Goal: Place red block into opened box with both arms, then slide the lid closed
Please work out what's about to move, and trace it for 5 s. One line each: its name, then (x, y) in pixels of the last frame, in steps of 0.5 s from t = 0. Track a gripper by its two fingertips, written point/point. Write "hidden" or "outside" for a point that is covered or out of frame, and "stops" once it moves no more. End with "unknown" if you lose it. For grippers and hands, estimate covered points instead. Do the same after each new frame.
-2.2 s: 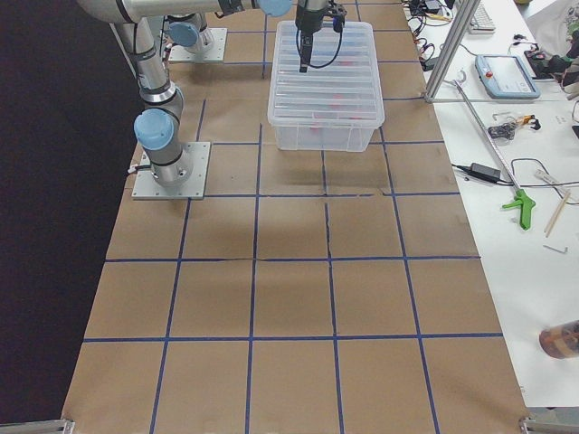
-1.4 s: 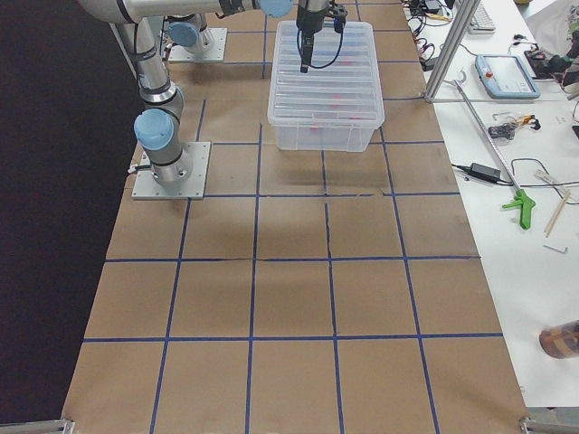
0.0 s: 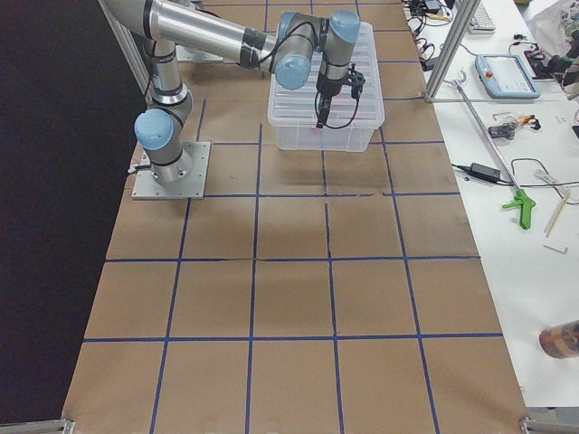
clear plastic box lid: (326, 71) (326, 71) (326, 74) (327, 81) (327, 89) (327, 96) (327, 103) (327, 111) stops
robot's left gripper: outside outside outside outside outside outside outside outside (331, 9)/(313, 12) (330, 19)/(312, 20) (331, 29)/(314, 30)
robot's right gripper: (321, 110)/(318, 128) (317, 121)/(314, 139) (318, 125)/(315, 144) (319, 134)/(317, 154) (322, 144)/(321, 165) (321, 153)/(321, 174) (320, 164)/(321, 186) (320, 171)/(321, 194) (323, 164)/(324, 188) (328, 122)/(329, 144) (328, 63)/(328, 82)

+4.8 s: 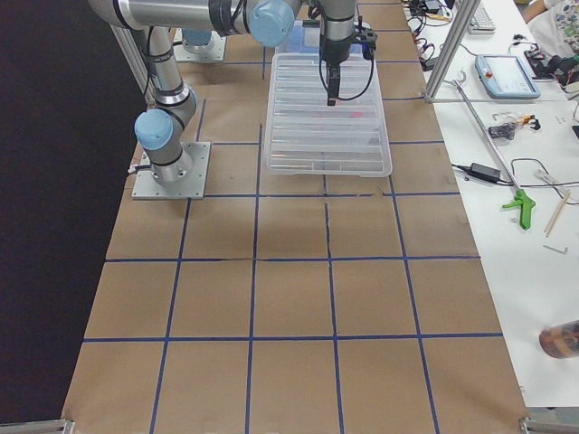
robot's left gripper: (331, 25)/(313, 26) (331, 34)/(314, 34) (327, 37)/(317, 37) (327, 26)/(320, 27) outside outside (311, 8)/(303, 8) (318, 33)/(310, 33) (325, 56)/(317, 56) (325, 67)/(318, 67) (327, 65)/(314, 66)
robot's right gripper: (330, 87)/(331, 107) (322, 47)/(322, 64) (316, 45)/(317, 62) (316, 50)/(317, 67) stops

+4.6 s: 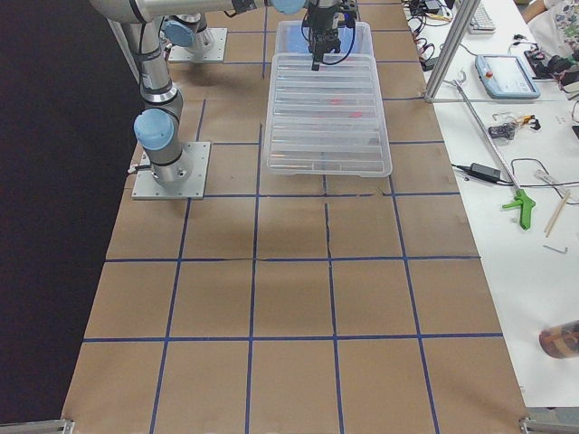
red block: (327, 58) (327, 62) (326, 67) stops
robot's left gripper: (325, 68)/(318, 68) (328, 62)/(312, 62) (320, 28)/(300, 27) outside/(294, 1) outside outside outside outside outside outside outside
robot's right gripper: (314, 53)/(315, 70) (314, 53)/(315, 71) (318, 59)/(320, 77) (327, 84)/(331, 104) (332, 134)/(335, 158) (334, 172)/(335, 197) (327, 186)/(327, 211) (322, 185)/(322, 209) (319, 178)/(318, 202) (321, 170)/(321, 194) (320, 165)/(321, 189)

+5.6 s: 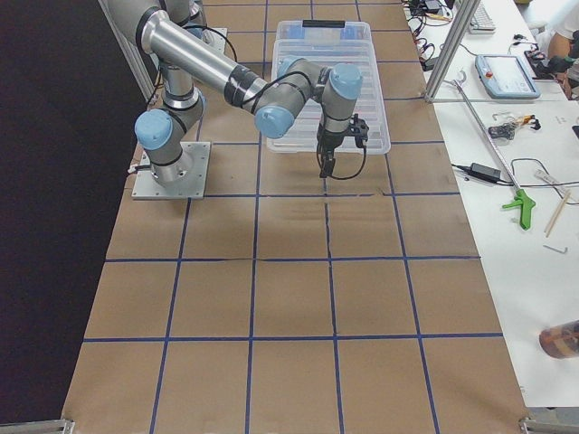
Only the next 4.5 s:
clear plastic box lid: (327, 94) (327, 88) (327, 83) (327, 77) (327, 74) stops
robot's right gripper: (321, 154)/(322, 177) (319, 148)/(319, 170) (320, 140)/(320, 161) (320, 133)/(321, 154) (320, 128)/(321, 148) (323, 123)/(323, 144) (325, 100)/(327, 120) (320, 59)/(319, 77) (316, 47)/(314, 65) (315, 48)/(314, 65)

